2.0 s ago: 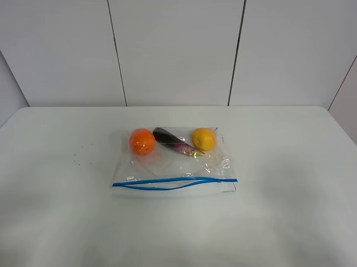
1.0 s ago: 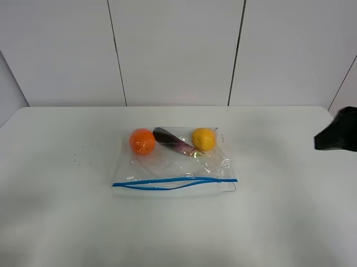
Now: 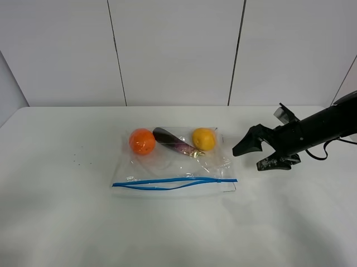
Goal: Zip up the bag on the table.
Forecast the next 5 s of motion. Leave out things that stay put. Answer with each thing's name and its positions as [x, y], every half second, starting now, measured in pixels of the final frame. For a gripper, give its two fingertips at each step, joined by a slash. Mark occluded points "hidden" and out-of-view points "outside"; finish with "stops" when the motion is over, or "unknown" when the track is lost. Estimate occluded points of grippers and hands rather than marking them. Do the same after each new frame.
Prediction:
clear zip bag of produce with blue zipper: [174, 159] [174, 159] [174, 159] [174, 159] [174, 159] [171, 154] [169, 151] [168, 150] [166, 146] [164, 140] [163, 136]
right gripper: [233, 153]/[258, 167] [224, 157]/[243, 172] [219, 157]/[233, 173] [218, 158]/[232, 175] [214, 161]/[227, 176] [219, 166]/[221, 172] [218, 163]/[219, 167] [217, 159]/[218, 164] [211, 154]/[213, 160] [209, 147]/[211, 153] [210, 141]/[211, 147]

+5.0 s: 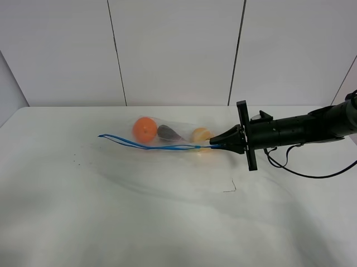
left gripper: outside outside outside [85, 123]/[55, 141] [163, 130]/[139, 156] [205, 146]/[189, 177] [214, 140]/[203, 169] [209, 143]/[203, 160] [206, 147]/[204, 154] [194, 144]/[192, 148] [154, 134]/[153, 138]

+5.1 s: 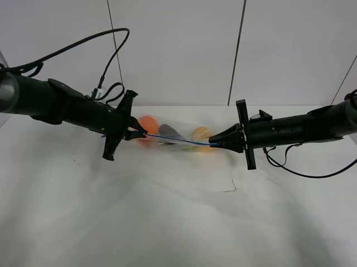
left gripper: [147, 132]/[146, 136] [112, 131]/[111, 134] [108, 130]/[107, 135] [103, 117]/[87, 133] [91, 110]/[64, 114] [86, 122]/[58, 122] [70, 136]/[38, 134] [56, 142]/[21, 140] outside outside outside

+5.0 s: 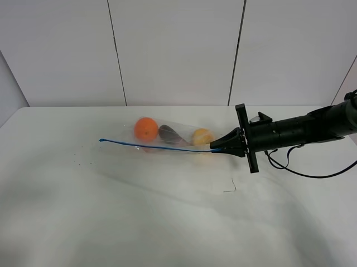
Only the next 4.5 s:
clear zip bag of produce with blue zipper: [163, 137] [163, 137] [163, 138] [166, 153] [166, 158] stops
right gripper: [210, 145]/[211, 151] [210, 145]/[211, 151] [210, 146]/[211, 152] [210, 140]/[224, 164] [246, 125]/[279, 132] [261, 126]/[298, 127] [290, 167]/[327, 172] [322, 214]/[356, 225] outside outside

